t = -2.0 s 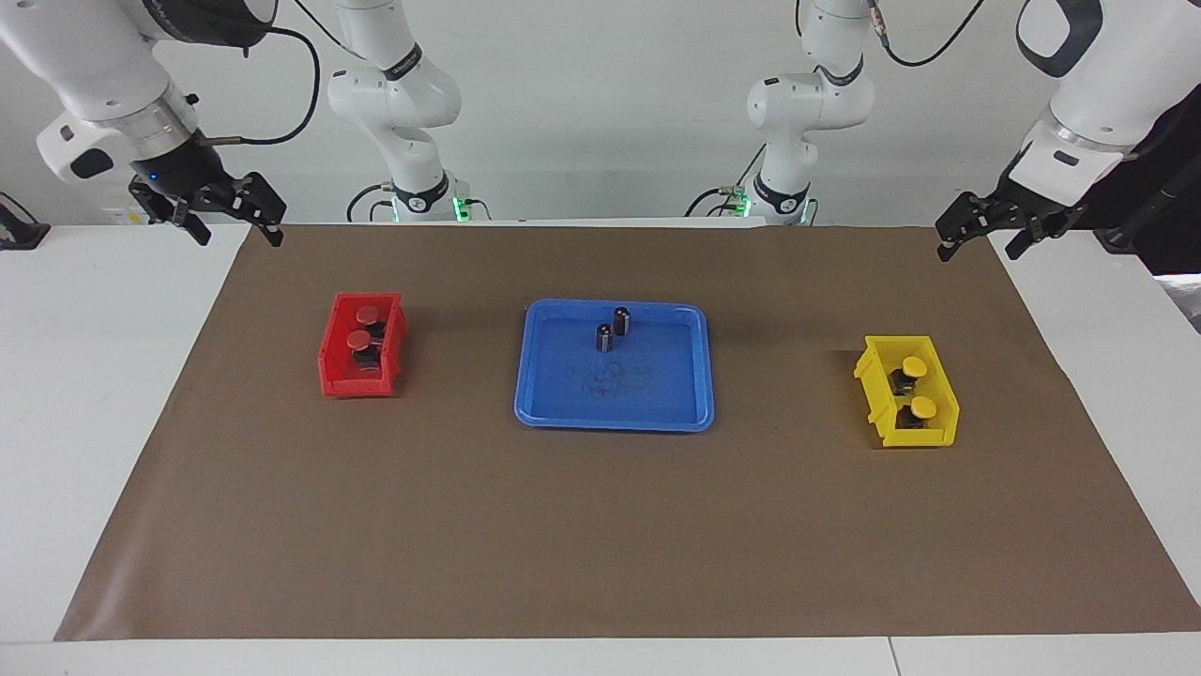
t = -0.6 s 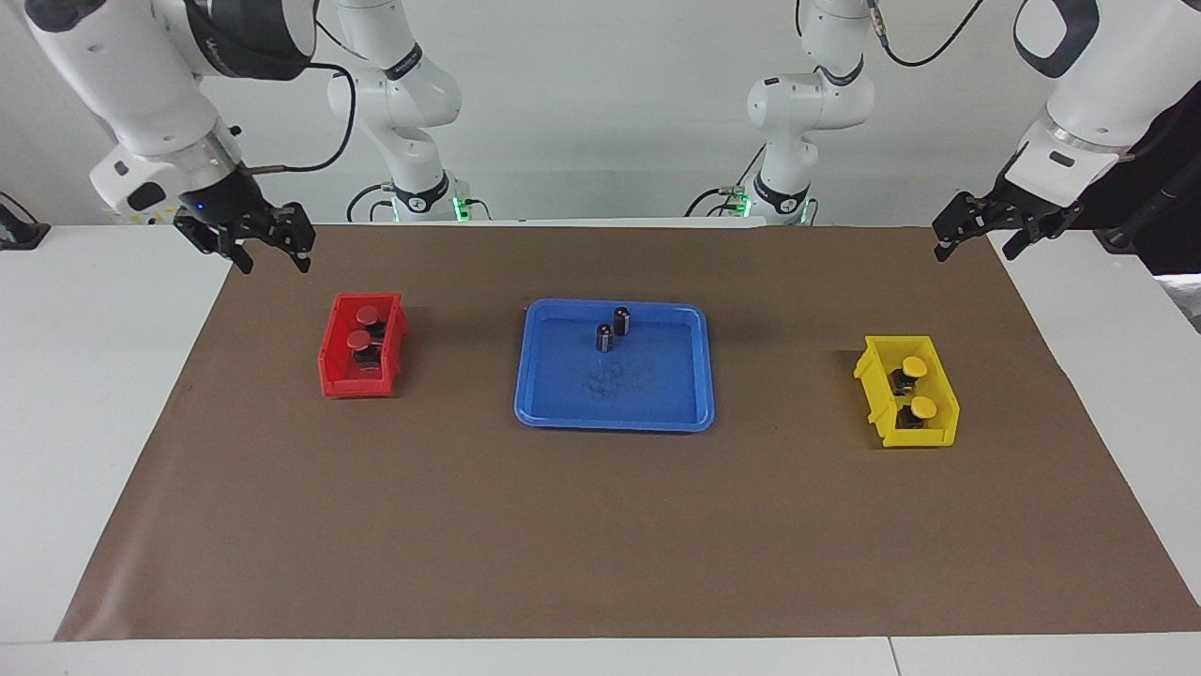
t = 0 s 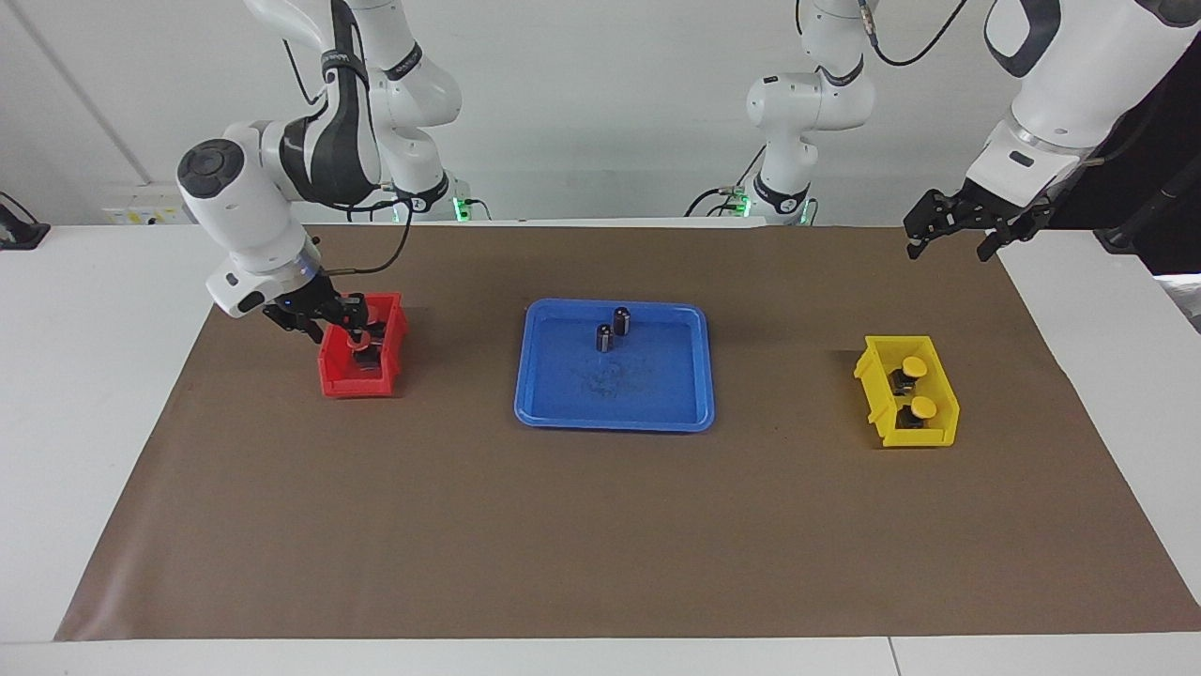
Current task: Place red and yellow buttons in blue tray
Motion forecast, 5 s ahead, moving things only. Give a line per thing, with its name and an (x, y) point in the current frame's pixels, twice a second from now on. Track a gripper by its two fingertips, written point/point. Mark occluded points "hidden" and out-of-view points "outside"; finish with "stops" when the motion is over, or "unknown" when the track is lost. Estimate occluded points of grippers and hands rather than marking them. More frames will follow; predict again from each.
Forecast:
red push button: (362, 347) (362, 347) (362, 347) (362, 347) (358, 345) (380, 337) (478, 346) (579, 369) (612, 378) stops
robot's left gripper: (917, 254)/(982, 255) (931, 254)/(996, 253) (932, 254)/(996, 253) (929, 253)/(994, 252) (930, 252)/(994, 252) (932, 252)/(996, 252) (933, 253)/(996, 252) (934, 280)/(996, 278) (912, 380)/(965, 377) (921, 408)/(958, 405) (917, 412)/(954, 409)
robot's right gripper: (319, 338)/(356, 338) (336, 348)/(370, 348) (342, 344)/(375, 343) (347, 343)/(375, 343) (348, 345)/(371, 344) (328, 323)/(355, 322) (510, 335)/(537, 337) (608, 367)/(631, 370) (601, 373)/(624, 376) (568, 360)/(623, 367) (360, 300)/(421, 300)

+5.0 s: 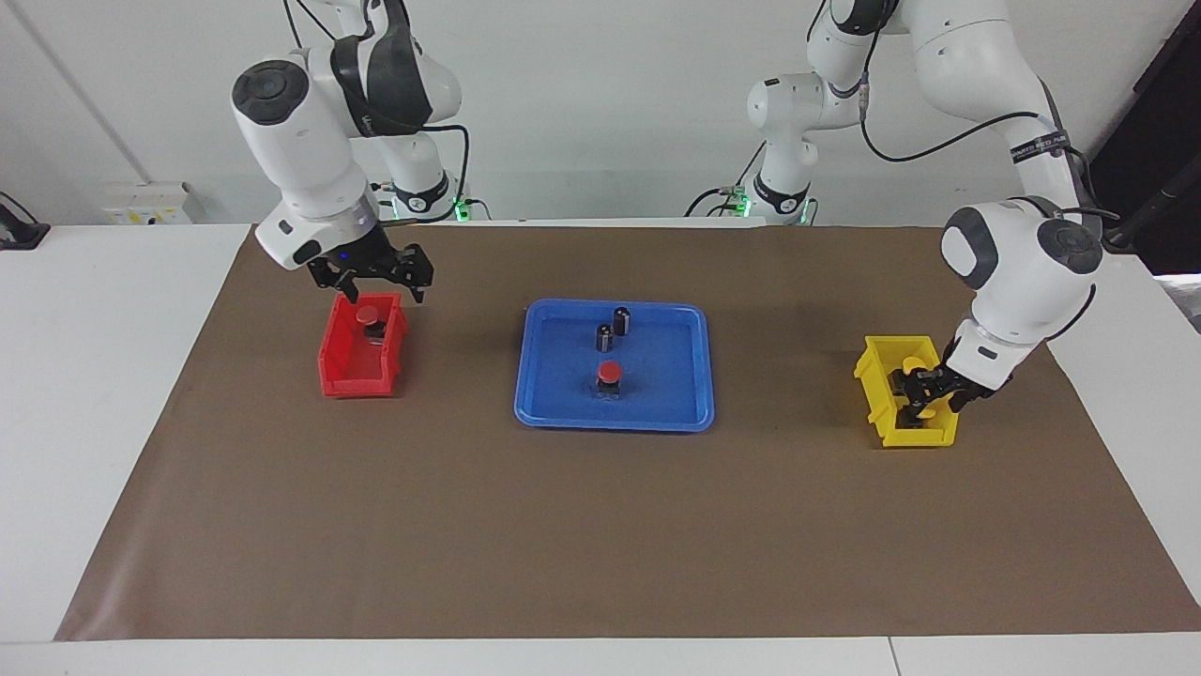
red push button: (372, 323) (372, 323) (372, 323) (372, 323) (372, 323) (369, 322) (360, 320) (393, 328) (513, 360) (550, 376) (550, 377)
yellow push button: (916, 413) (916, 413) (908, 400) (853, 360) (694, 349) (658, 362) (652, 376) stops
robot's left gripper: (918, 412)/(955, 409) (912, 419)/(944, 416) (927, 403)/(951, 401) (852, 362)/(877, 358) (680, 348)/(702, 344) (650, 365)/(671, 361) (647, 379)/(668, 375) (637, 373)/(684, 363) (679, 326)/(732, 318) (863, 310)/(922, 308) (922, 307)/(982, 307)
robot's right gripper: (366, 302)/(426, 301) (326, 314)/(371, 310) (342, 323)/(381, 320) (348, 325)/(381, 322) (349, 326)/(378, 323) (357, 326)/(376, 324) (345, 318)/(365, 316) (368, 326)/(392, 324) (510, 361)/(533, 362) (538, 378)/(558, 379) (538, 381)/(557, 382)

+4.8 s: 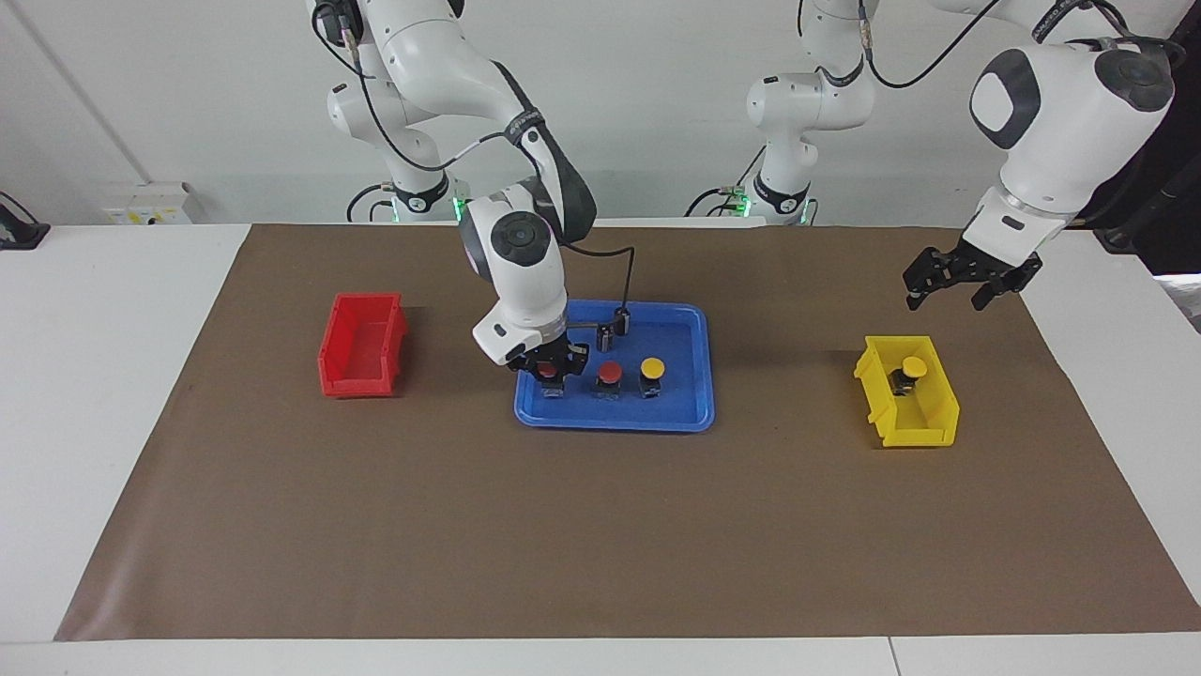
yellow push button: (906, 376) (906, 376) (906, 376) (906, 376) (906, 376) (906, 376) (908, 377) (923, 337) (804, 322) (714, 353) (696, 378)
robot's left gripper: (916, 306)/(977, 305) (927, 327)/(985, 324) (920, 378)/(962, 375) (906, 378)/(944, 374) (895, 367)/(932, 364) (899, 369)/(931, 366) (904, 369)/(929, 367) (921, 339)/(944, 337) (793, 306)/(818, 304) (695, 346)/(718, 344) (688, 371)/(710, 369)
robot's right gripper: (539, 379)/(559, 380) (528, 382)/(565, 385) (402, 347)/(462, 358) (285, 259)/(351, 267) (199, 243)/(268, 248) (213, 229)/(281, 234) (217, 235)/(284, 240) (224, 236)/(292, 240) stops

